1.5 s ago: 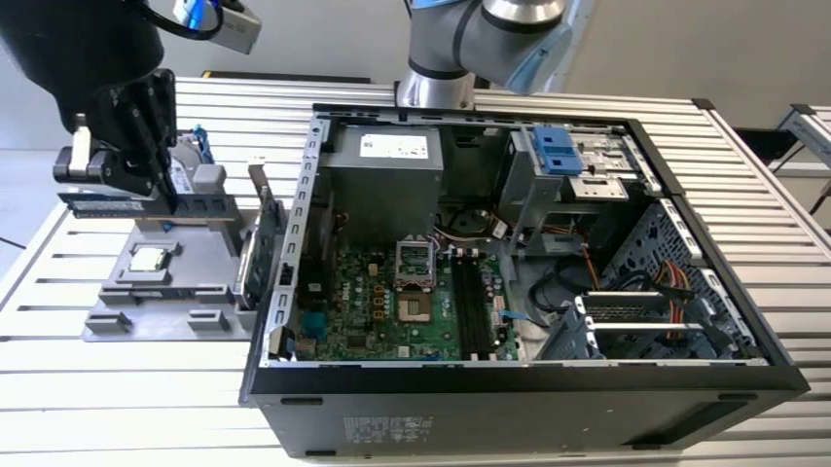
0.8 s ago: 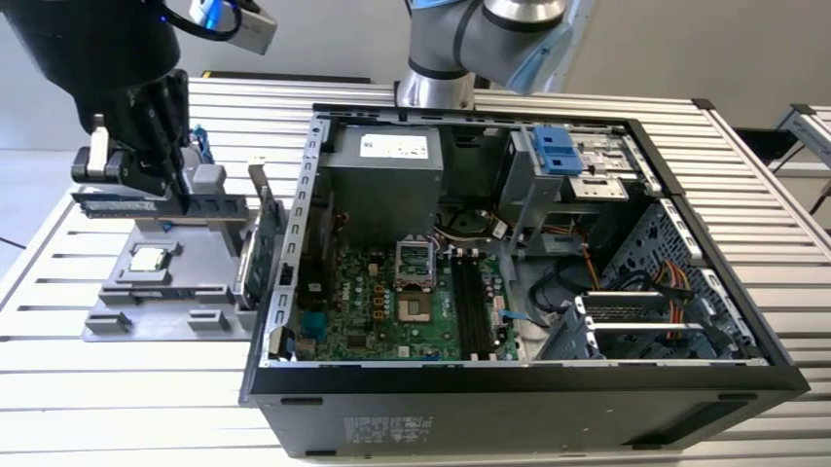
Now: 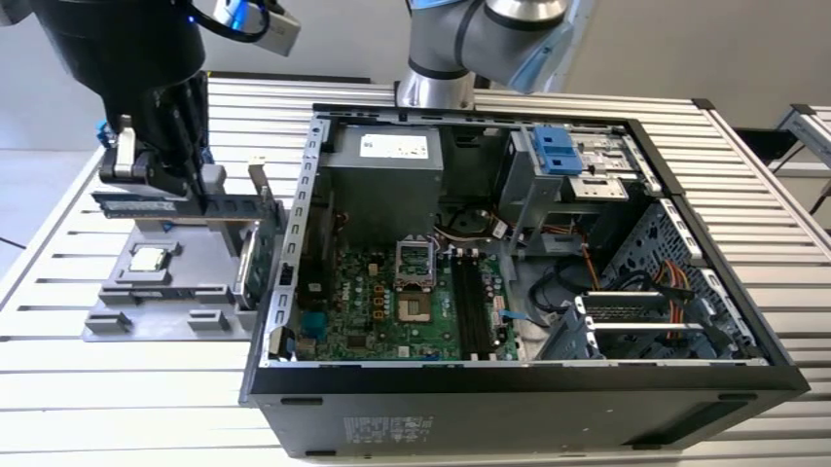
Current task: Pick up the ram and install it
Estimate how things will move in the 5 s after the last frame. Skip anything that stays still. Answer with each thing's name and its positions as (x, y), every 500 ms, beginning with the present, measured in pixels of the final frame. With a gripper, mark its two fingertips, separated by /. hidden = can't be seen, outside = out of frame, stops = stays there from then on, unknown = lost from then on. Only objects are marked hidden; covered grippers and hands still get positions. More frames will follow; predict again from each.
RAM stick: (183, 206) (194, 207) (204, 207) (215, 207) (225, 208) (234, 208) (244, 208) (255, 208) (266, 208) (278, 208) (290, 208)
gripper: (195, 209)/(195, 209) (208, 209)/(208, 209) (218, 209)/(218, 209) (228, 209)/(228, 209) (239, 209)/(239, 209) (250, 209)/(250, 209) (261, 209)/(261, 209) (271, 209)/(271, 209) (282, 209)/(282, 209) (292, 209)/(292, 209) (303, 209)/(303, 209)

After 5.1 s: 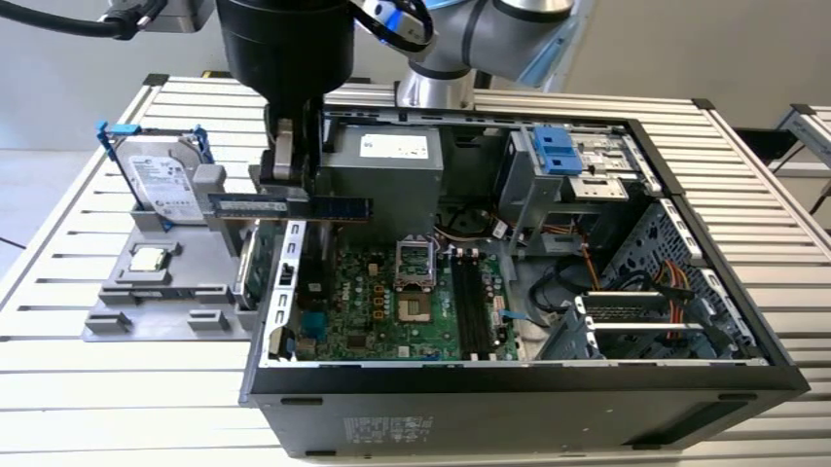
RAM stick: (292, 208) (306, 208) (319, 208) (328, 208) (336, 208) (344, 208) (352, 208) (359, 208) (366, 208) (373, 208) (375, 208)
gripper: (305, 209)/(305, 209) (315, 210)/(315, 210) (331, 210)/(331, 210) (339, 210)/(339, 210) (348, 210)/(348, 210) (357, 210)/(357, 210) (364, 210)/(364, 210) (370, 210)/(370, 210) (377, 210)/(377, 210) (385, 210)/(385, 210) (388, 210)/(388, 210)

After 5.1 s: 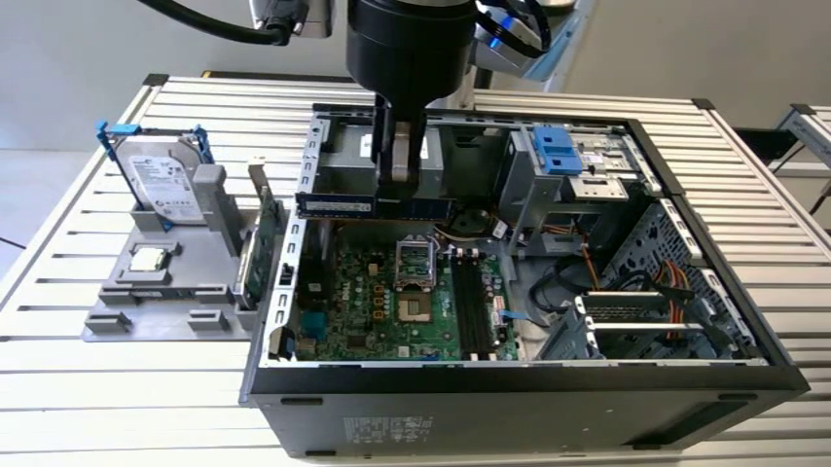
RAM stick: (375, 208) (377, 208) (381, 208) (387, 208) (393, 208) (398, 208) (404, 208) (412, 208) (420, 208) (428, 208) (437, 208)
gripper: (388, 210)/(388, 210) (388, 210)/(388, 210) (392, 210)/(392, 210) (398, 211)/(398, 211) (404, 211)/(404, 211) (410, 211)/(410, 211) (415, 211)/(415, 211) (421, 211)/(421, 211) (429, 211)/(429, 211) (438, 211)/(438, 211) (446, 211)/(446, 211)

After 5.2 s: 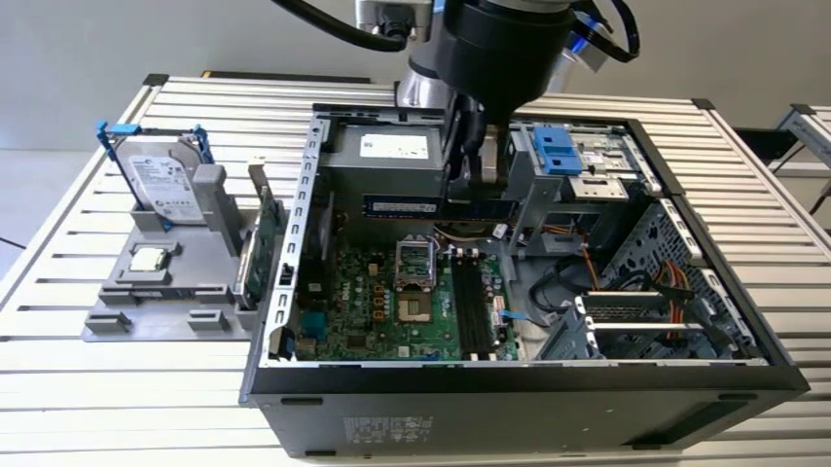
RAM stick: (440, 208) (450, 208) (460, 207) (469, 206) (479, 206) (488, 205) (495, 202) (497, 197) (500, 191) (503, 187) (503, 184)
gripper: (450, 211)/(450, 211) (459, 211)/(459, 211) (470, 211)/(470, 211) (482, 211)/(482, 211) (491, 210)/(491, 210) (498, 208)/(498, 208) (505, 205)/(505, 205) (507, 199)/(507, 199) (509, 193)/(509, 193) (513, 189)/(513, 189) (513, 186)/(513, 186)

